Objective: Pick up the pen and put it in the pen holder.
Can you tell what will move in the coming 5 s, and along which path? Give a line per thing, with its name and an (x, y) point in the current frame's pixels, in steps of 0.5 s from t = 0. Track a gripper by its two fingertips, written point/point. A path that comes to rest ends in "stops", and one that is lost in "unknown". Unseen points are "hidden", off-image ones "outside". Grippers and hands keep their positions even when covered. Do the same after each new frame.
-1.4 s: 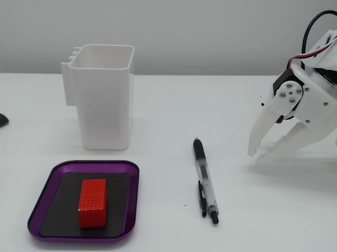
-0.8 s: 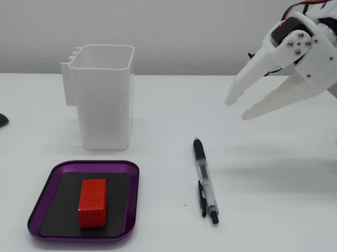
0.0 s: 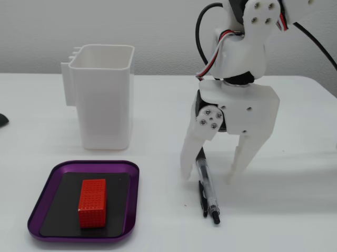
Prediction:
black and clear pen: (206, 180) (206, 180) (204, 164) (202, 146) (112, 42) (75, 27) (73, 53) (82, 67) stops
white robot gripper: (186, 179)/(229, 183) (184, 180)/(228, 182) (188, 164)/(219, 167) (193, 144)/(209, 150) outside (72, 42)/(73, 52) (68, 50)/(72, 58) (68, 1)/(77, 19) outside (246, 40)/(266, 58) (250, 85)/(265, 99)

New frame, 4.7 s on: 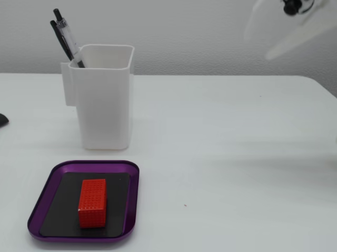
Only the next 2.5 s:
white robot gripper: (246, 40)/(266, 58) (252, 108)/(264, 119) (256, 154)/(262, 160) stops

